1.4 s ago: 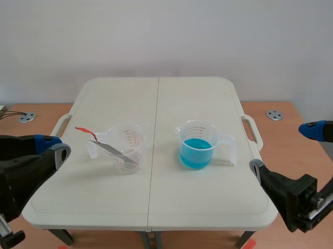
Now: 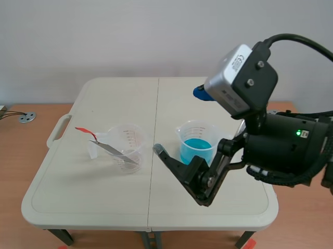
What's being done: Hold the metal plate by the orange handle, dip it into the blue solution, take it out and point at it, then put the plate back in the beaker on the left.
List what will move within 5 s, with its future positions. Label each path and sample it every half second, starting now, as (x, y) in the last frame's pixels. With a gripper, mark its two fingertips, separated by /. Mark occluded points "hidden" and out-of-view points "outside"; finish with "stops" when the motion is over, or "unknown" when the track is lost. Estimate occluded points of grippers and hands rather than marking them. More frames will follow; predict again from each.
metal plate with orange handle: (109, 148) (109, 148) (109, 148) (109, 148) (109, 148) (109, 147) (109, 147) (111, 145) (118, 141) (122, 130) (118, 111)
robot's right gripper: (164, 144)/(202, 95) (128, 156)/(160, 109) (97, 158)/(128, 115) (73, 150)/(106, 106) (74, 142)/(104, 104) (78, 131)/(99, 107) (85, 129)/(92, 122) (86, 123)/(87, 123) (106, 109)/(106, 109) (106, 96)/(106, 96) (102, 73)/(102, 73)

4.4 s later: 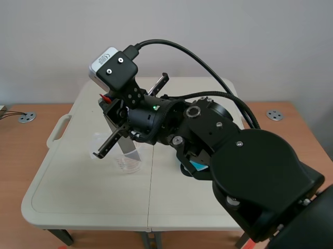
metal plate with orange handle: (122, 133) (119, 115) (124, 90) (152, 72) (189, 61) (219, 53) (217, 60) (215, 67) (214, 72) stops
robot's left gripper: outside outside outside outside outside (43, 138)/(43, 138) (87, 124)/(87, 124) (123, 120)/(123, 120) (160, 116)/(160, 116) (174, 117)/(174, 117) (179, 114)/(179, 114)
robot's right gripper: (107, 99)/(107, 99) (100, 79)/(100, 79) (106, 45)/(106, 45) (136, 3)/(136, 2) outside (217, 0)/outside (216, 15)/(216, 15) (216, 18)/(216, 18) stops

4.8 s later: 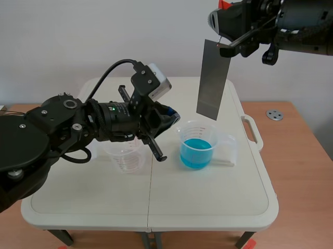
metal plate with orange handle: (214, 72) (214, 71) (213, 71) (210, 76) (207, 86) (206, 96) (206, 107) (205, 114) (204, 121) (203, 128) (203, 128)
robot's left gripper: (176, 117)/(176, 117) (179, 114)/(179, 114) (151, 118)/(151, 118) (83, 136)/(83, 136) (14, 180)/(14, 180) outside outside outside stops
robot's right gripper: (216, 18)/(216, 18) (216, 18)/(216, 18) (211, 19)/(212, 19) (211, 20)/(211, 20) (207, 41)/(207, 41) (206, 52)/(207, 52) (208, 68)/(209, 68) (205, 90)/(205, 90) (205, 97)/(206, 96) stops

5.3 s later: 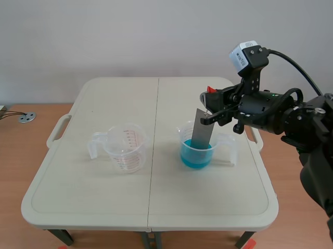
metal plate with orange handle: (203, 128) (203, 127) (203, 127) (204, 119) (203, 103) (200, 85) (198, 76) (196, 69) stops
robot's left gripper: outside outside outside outside outside (4, 184)/(4, 184) (50, 140)/(50, 140) (106, 116)/(106, 116) (148, 112)/(148, 112) (170, 111)/(170, 111) (170, 110)/(170, 110)
robot's right gripper: (205, 97)/(206, 97) (205, 97)/(206, 97) (205, 96)/(206, 96) (206, 85)/(206, 85) (206, 67)/(206, 67) (202, 41)/(202, 41) (197, 18)/(198, 18) (196, 12)/(196, 12) stops

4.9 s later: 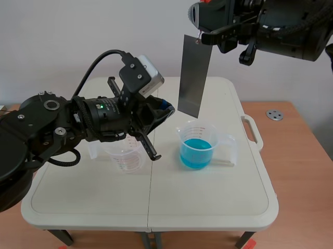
metal plate with orange handle: (195, 68) (195, 68) (195, 68) (193, 67) (180, 61) (156, 53) (138, 61) (128, 81) (123, 81) (117, 80) (115, 91)
robot's left gripper: (170, 110)/(170, 110) (167, 110)/(167, 110) (106, 126)/(106, 126) (40, 153)/(40, 153) outside outside outside stops
robot's right gripper: (196, 12)/(196, 12) (196, 12)/(196, 12) (196, 12)/(196, 12) (196, 12)/(196, 12) outside outside (124, 3)/(125, 3) (117, 31)/(117, 31) (110, 30)/(110, 30) (100, 31)/(100, 31) (102, 42)/(102, 42)

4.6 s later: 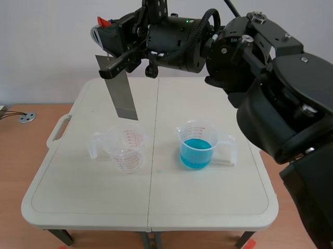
metal plate with orange handle: (116, 80) (114, 93) (115, 100) (119, 96) (123, 98) (128, 111) (132, 128) (127, 135) (115, 140) (103, 145) (103, 145)
robot's right gripper: (100, 31)/(100, 31) (104, 47)/(105, 47) (105, 63)/(105, 63) (108, 64)/(108, 64) (109, 58)/(109, 58) (118, 75)/(118, 74) (129, 99)/(129, 98) (132, 98)/(132, 98) (128, 103)/(137, 97) (113, 109)/(142, 90) (109, 109)/(142, 88)

